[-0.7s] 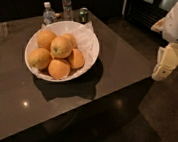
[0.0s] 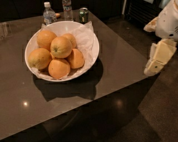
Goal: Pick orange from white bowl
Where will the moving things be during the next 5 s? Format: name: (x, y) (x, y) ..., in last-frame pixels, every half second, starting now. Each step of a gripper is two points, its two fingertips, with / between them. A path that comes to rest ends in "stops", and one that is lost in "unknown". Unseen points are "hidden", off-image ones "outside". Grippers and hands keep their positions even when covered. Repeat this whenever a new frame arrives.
robot gripper: (148, 74)/(145, 29) (130, 62)/(126, 24) (112, 51)/(107, 20) (100, 52)/(95, 19) (88, 53)/(84, 18) (78, 55)/(74, 19) (72, 59)/(68, 24) (66, 62)/(63, 28) (66, 64)/(63, 29) (65, 65)/(63, 30) (60, 64)/(58, 29)

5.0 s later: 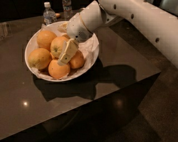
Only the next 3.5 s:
large orange: (61, 47) (61, 47) (61, 47) (61, 47) (61, 47) (65, 45) (77, 49) (87, 55)
robot gripper: (60, 64)/(58, 29) (58, 62)/(56, 32) (56, 59)/(55, 35) (55, 57)/(54, 37) (55, 57)/(54, 37) (60, 55)/(56, 34) (75, 60)/(68, 37) (85, 65)/(77, 40)

